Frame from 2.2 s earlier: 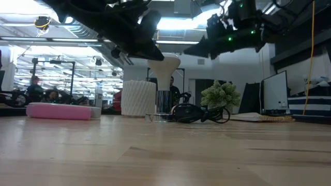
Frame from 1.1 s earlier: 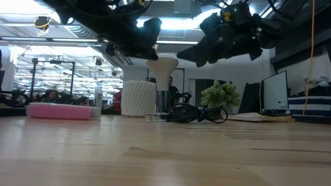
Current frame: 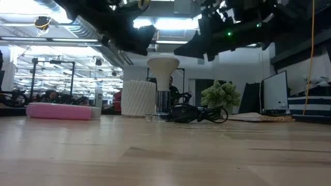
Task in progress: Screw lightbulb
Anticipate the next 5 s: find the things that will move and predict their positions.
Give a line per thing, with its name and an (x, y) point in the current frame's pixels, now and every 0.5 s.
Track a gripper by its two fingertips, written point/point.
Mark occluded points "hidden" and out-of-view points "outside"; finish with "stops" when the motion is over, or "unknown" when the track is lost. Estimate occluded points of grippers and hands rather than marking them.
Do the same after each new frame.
bundled black power cord: (197, 114) (200, 114) (196, 114) (196, 114) (195, 114) (195, 114) (195, 114) (196, 114) (196, 113) (189, 113) (189, 113)
robot's left gripper: (146, 53)/(146, 53) (150, 58)/(150, 58) (153, 54)/(153, 54) (158, 41)/(158, 41) (149, 28)/(149, 28) (133, 40)/(133, 40) (140, 51)/(140, 51) (148, 63)/(148, 63) (150, 62)/(150, 62) (157, 45)/(157, 45) (150, 43)/(150, 43)
robot's right gripper: (175, 52)/(175, 52) (177, 59)/(177, 59) (179, 60)/(179, 60) (179, 58)/(179, 58) (182, 46)/(182, 46) (180, 38)/(180, 38) (180, 47)/(180, 47) (177, 59)/(177, 59) (180, 64)/(180, 64) (180, 65)/(180, 65) (181, 35)/(181, 35)

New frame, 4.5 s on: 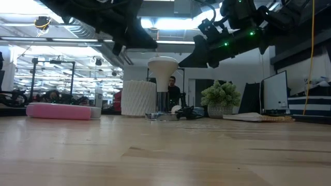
robot's left gripper: (156, 47)/(156, 47) (150, 42)/(150, 42) (152, 61)/(152, 61) (153, 63)/(153, 63) (158, 59)/(158, 59) (159, 51)/(159, 51) (152, 20)/(152, 20) (148, 34)/(148, 34) (144, 45)/(144, 45) (143, 57)/(143, 57) (145, 61)/(145, 61)
robot's right gripper: (180, 65)/(180, 65) (182, 36)/(182, 36) (177, 51)/(177, 51) (178, 61)/(178, 61) (181, 63)/(181, 63) (179, 57)/(179, 57) (186, 31)/(186, 31) (186, 42)/(186, 42) (185, 52)/(185, 52) (181, 54)/(181, 54) (184, 63)/(184, 63)

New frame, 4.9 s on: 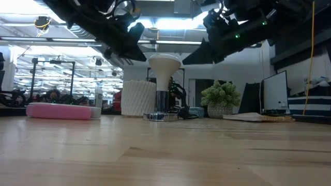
robot's left gripper: (145, 60)/(145, 60) (145, 61)/(145, 60) (146, 60)/(146, 60) (148, 60)/(148, 60) (149, 58)/(149, 58) (156, 42)/(156, 42) (156, 44)/(156, 44) (156, 59)/(156, 59) (156, 61)/(156, 60) (159, 56)/(160, 56) (160, 46)/(160, 45)
robot's right gripper: (183, 62)/(183, 62) (184, 62)/(184, 62) (182, 57)/(182, 57) (181, 64)/(181, 64) (181, 66)/(181, 66) (182, 62)/(182, 62) (187, 38)/(187, 38) (181, 55)/(181, 55) (181, 63)/(181, 63) (183, 64)/(183, 64) (185, 49)/(185, 49)

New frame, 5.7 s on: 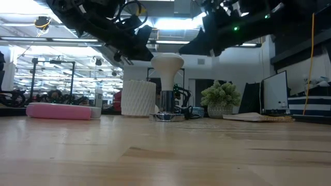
robot's left gripper: (154, 60)/(154, 60) (154, 63)/(154, 63) (157, 61)/(157, 61) (159, 53)/(159, 53) (154, 33)/(154, 33) (152, 55)/(152, 55) (151, 61)/(151, 61) (153, 58)/(153, 58) (158, 49)/(158, 49) (156, 42)/(156, 42) (154, 57)/(154, 57)
robot's right gripper: (181, 52)/(181, 52) (180, 60)/(180, 60) (185, 62)/(185, 62) (184, 62)/(184, 62) (185, 38)/(185, 38) (180, 54)/(180, 54) (181, 61)/(181, 61) (183, 64)/(183, 64) (183, 62)/(183, 62) (183, 36)/(183, 36) (179, 58)/(179, 58)

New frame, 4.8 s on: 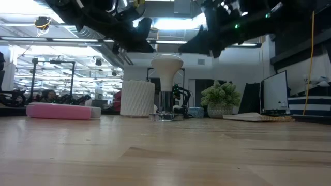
robot's left gripper: (153, 51)/(153, 51) (155, 59)/(155, 59) (159, 54)/(159, 54) (159, 52)/(159, 52) (161, 36)/(161, 36) (160, 36)/(160, 36) (158, 40)/(158, 40) (155, 48)/(155, 48) (153, 51)/(153, 51) (146, 57)/(146, 57) (146, 57)/(146, 57)
robot's right gripper: (180, 47)/(180, 47) (181, 61)/(181, 61) (183, 65)/(183, 65) (183, 65)/(183, 65) (185, 52)/(185, 52) (184, 49)/(184, 49) (181, 48)/(181, 48) (182, 42)/(182, 42) (185, 52)/(185, 52) stops

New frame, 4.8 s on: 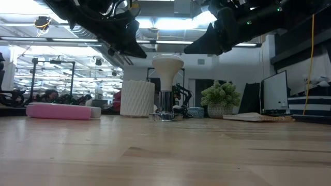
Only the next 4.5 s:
robot's left gripper: (146, 57)/(146, 57) (146, 57)/(146, 57) (145, 58)/(145, 58) (145, 59)/(145, 59) (145, 59)/(145, 59) (147, 57)/(147, 57) (153, 65)/(154, 65) (155, 62)/(155, 62) (155, 39)/(155, 39) (151, 50)/(151, 50)
robot's right gripper: (185, 52)/(185, 52) (185, 52)/(185, 52) (186, 53)/(186, 53) (185, 51)/(185, 51) (185, 51)/(185, 51) (180, 53)/(180, 53) (180, 58)/(180, 58) (183, 63)/(183, 63) (182, 53)/(182, 53) (179, 53)/(179, 53)

